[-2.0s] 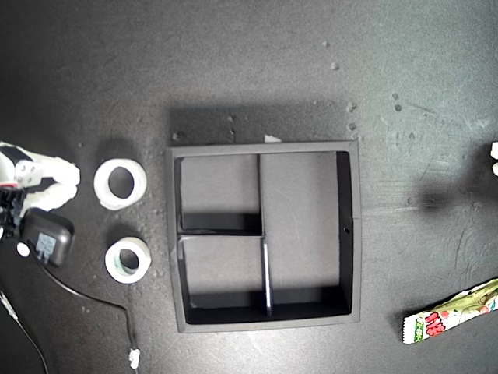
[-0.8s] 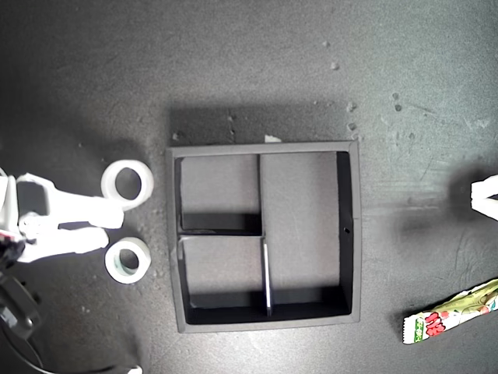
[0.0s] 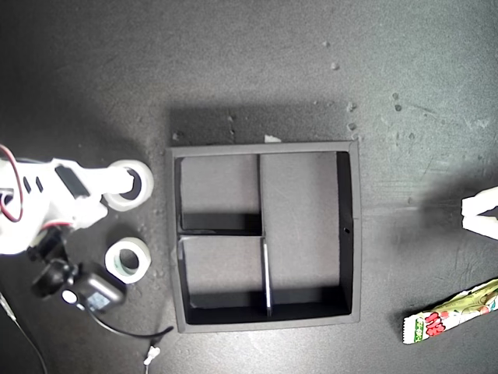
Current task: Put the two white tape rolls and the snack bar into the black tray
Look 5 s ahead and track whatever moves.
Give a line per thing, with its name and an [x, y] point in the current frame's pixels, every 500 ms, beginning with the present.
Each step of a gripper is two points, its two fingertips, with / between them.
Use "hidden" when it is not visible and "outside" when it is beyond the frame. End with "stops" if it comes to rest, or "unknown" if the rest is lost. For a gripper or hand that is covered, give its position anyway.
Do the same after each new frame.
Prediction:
large white tape roll: [127, 185] [120, 178] [139, 190] [192, 206] [207, 206] [212, 206] stops
green wrapped snack bar: [468, 307] [468, 307] [468, 307] [468, 307] [468, 307] [469, 301] [472, 286] [474, 271] [455, 245] [415, 220] [357, 214]
robot's left gripper: [109, 208]/[122, 192] [112, 196]/[116, 190] [137, 209]/[139, 206] [198, 223]/[201, 220] [197, 219]/[204, 213] [195, 221]/[206, 212] [157, 238]/[165, 230] [122, 246]/[128, 240] [101, 284]/[107, 279] [112, 283]/[118, 279] [121, 279]/[128, 273]
robot's right gripper: [465, 219]/[464, 218] [452, 195]/[454, 164] [485, 242]/[482, 193] [472, 291]/[458, 245] [480, 321]/[462, 281] [487, 332]/[470, 294] [484, 316]/[478, 297] [481, 293]/[482, 291] [467, 251]/[466, 249] [406, 219]/[404, 219] [338, 211]/[336, 211]

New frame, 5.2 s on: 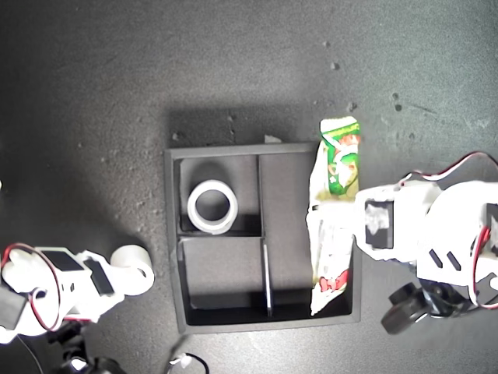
small white tape roll: [132, 270] [130, 263] [121, 250] [138, 254] [188, 280] [208, 292] [212, 283] [214, 272] [216, 261] stops
green wrapped snack bar: [335, 212] [313, 210] [293, 218] stops
robot's left gripper: [125, 273]/[133, 266] [120, 267]/[123, 265] [113, 262]/[115, 259] [120, 263]/[123, 261] [185, 292]/[188, 290] [189, 315]/[196, 311] [170, 303]/[171, 302] [100, 234]/[101, 234] [94, 215]/[94, 215] [99, 214]/[99, 213] [76, 204]/[76, 204]
robot's right gripper: [327, 208]/[325, 209] [329, 204]/[308, 204] [332, 223]/[314, 224] [364, 190]/[357, 184] [442, 186]/[442, 185] [454, 196]/[454, 196] [456, 196]/[456, 196] [465, 199]/[465, 199] [467, 194]/[467, 194] [471, 185]/[471, 185] outside

